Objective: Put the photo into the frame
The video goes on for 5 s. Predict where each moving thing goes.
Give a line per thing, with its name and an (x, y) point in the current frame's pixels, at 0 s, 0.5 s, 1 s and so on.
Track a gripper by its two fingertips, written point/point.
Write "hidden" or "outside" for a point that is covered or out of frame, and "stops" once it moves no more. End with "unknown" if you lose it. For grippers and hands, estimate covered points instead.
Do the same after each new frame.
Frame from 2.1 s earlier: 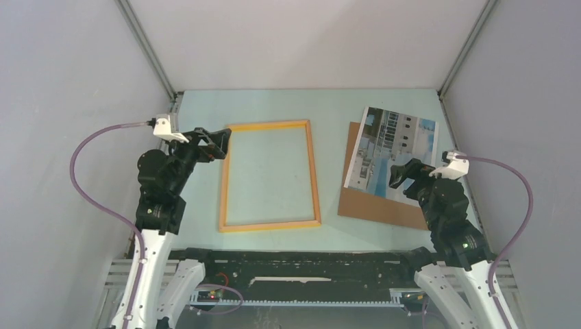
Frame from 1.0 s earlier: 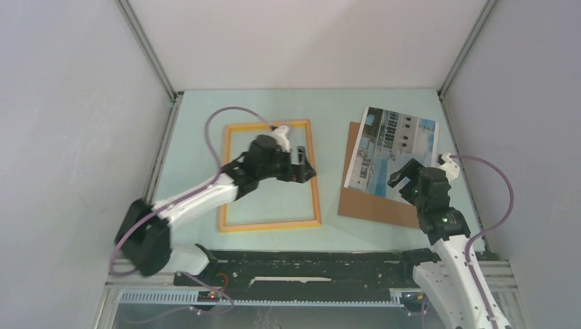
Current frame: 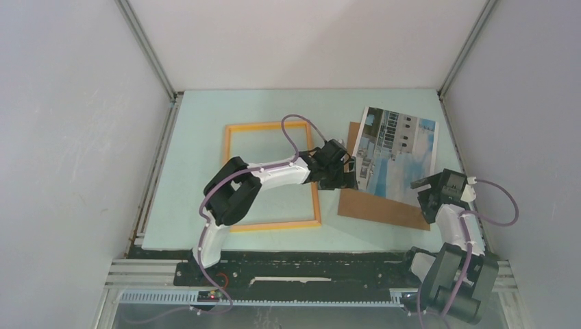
clear plastic pane: (376, 192) (376, 192) (376, 191) (375, 191) (374, 190) (347, 185) (303, 180) (274, 178) stops
robot's left gripper: (334, 189)/(357, 187) (339, 195)/(360, 191) (345, 195)/(362, 187) (355, 188)/(368, 181) (354, 189)/(354, 189) (324, 163)/(324, 163) (257, 171)/(257, 171) (237, 179)/(237, 179) stops
robot's right gripper: (414, 188)/(423, 211) (415, 184)/(423, 207) (410, 176)/(418, 198) (408, 175)/(416, 197) (406, 182)/(417, 203) (403, 176)/(419, 194) (401, 178)/(417, 196) (399, 178)/(415, 196) stops

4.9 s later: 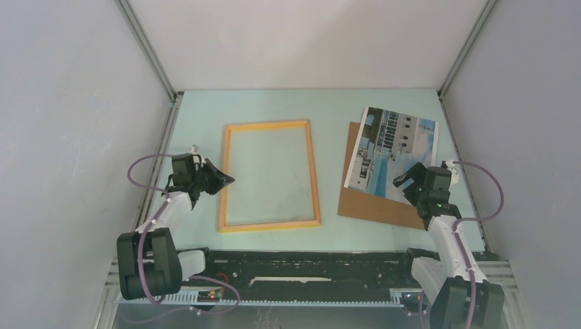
robot's left gripper: (232, 179)/(232, 179) (232, 179)/(232, 179) (232, 179)/(232, 179) (231, 180)/(231, 180) (235, 181)/(235, 181) (206, 175)/(230, 164) (292, 169)/(314, 167) (342, 180)/(363, 176) (343, 183)/(363, 174) (341, 185)/(360, 175) (336, 184)/(358, 178)

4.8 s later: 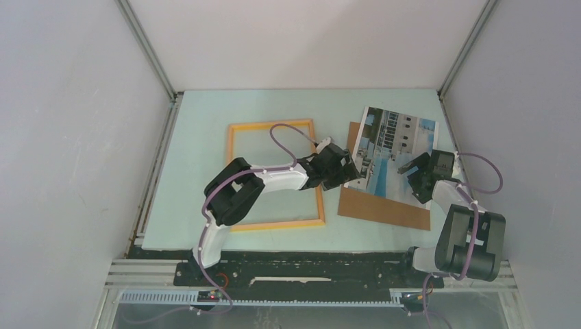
printed photo of a building: (394, 155) (394, 155) (394, 155) (394, 155) (394, 155) (394, 155) (395, 155) (403, 153) (409, 153) stops
robot's left gripper: (339, 184)/(359, 176) (342, 183)/(363, 177) (344, 186)/(364, 178) (346, 186)/(366, 177) (346, 181)/(366, 173) (343, 181)/(364, 173) (353, 183)/(371, 173) (360, 170)/(374, 157) (361, 167)/(373, 155) (372, 156)/(381, 146) (365, 161)/(373, 155)

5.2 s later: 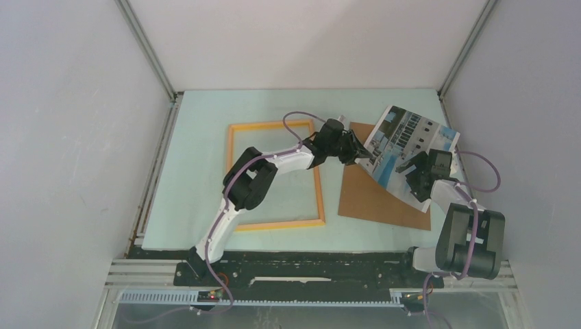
printed photo of a building: (409, 155) (409, 155) (378, 155) (350, 161) (322, 166) (293, 172) stops
robot's left gripper: (366, 160)/(372, 156) (363, 158)/(363, 158) (342, 139)/(342, 139) (239, 118)/(239, 118) (261, 112)/(261, 112) (323, 186)/(323, 186) (305, 188)/(305, 188) (304, 194)/(304, 194) (324, 193)/(324, 193) (322, 190)/(322, 190) (326, 185)/(326, 185)

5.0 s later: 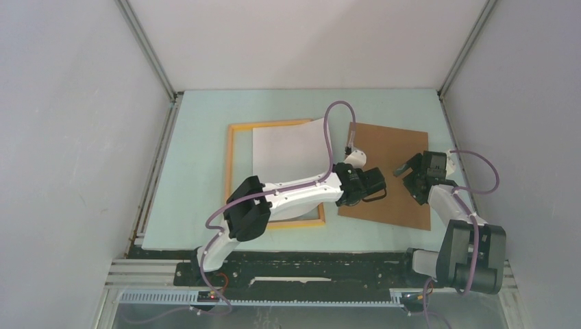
printed photo of a building: (291, 170) (274, 172) stops
brown backing board: (387, 175) (387, 175) (387, 175) (387, 175) (387, 175) (387, 175) (387, 175) (381, 169) (374, 156) (370, 153) (367, 154)
robot's left gripper: (326, 185)/(326, 185) (305, 187)/(305, 187) (299, 190)/(299, 190) (298, 188)/(320, 196) (325, 180)/(349, 183) (338, 193)/(361, 190) (341, 187)/(362, 179) (342, 183)/(362, 175) (348, 159)/(363, 151) (341, 159)/(357, 149) (353, 149)/(363, 138)
robot's right gripper: (396, 174)/(412, 193) (395, 174)/(410, 193) (395, 175)/(410, 193) (395, 175)/(410, 193) (396, 173)/(412, 191) (421, 181)/(435, 202) (421, 183)/(432, 205) (417, 178)/(428, 199) (397, 171)/(409, 189) (393, 170)/(405, 188) (393, 167)/(404, 185)

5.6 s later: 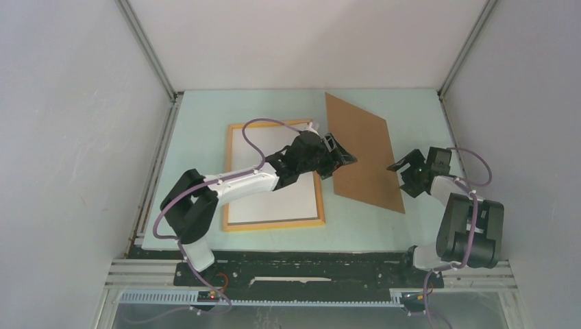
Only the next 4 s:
brown backing board: (363, 154) (322, 142) (280, 130) (246, 123) (256, 136) (259, 143) (260, 149) (264, 158) (269, 168)
robot's left gripper: (343, 169)/(356, 160) (342, 160)/(342, 160) (287, 136)/(287, 136) (241, 129)/(241, 129) (267, 140)/(267, 140) (273, 149)/(273, 149) (275, 160)/(275, 160) (283, 172)/(283, 172) (280, 180)/(300, 193)
robot's right gripper: (388, 168)/(400, 185) (387, 172)/(399, 190) (391, 170)/(404, 187) (388, 171)/(401, 188) (385, 173)/(398, 190) (385, 173)/(398, 189) (384, 173)/(397, 189) (383, 173)/(396, 189) (367, 173)/(380, 187)

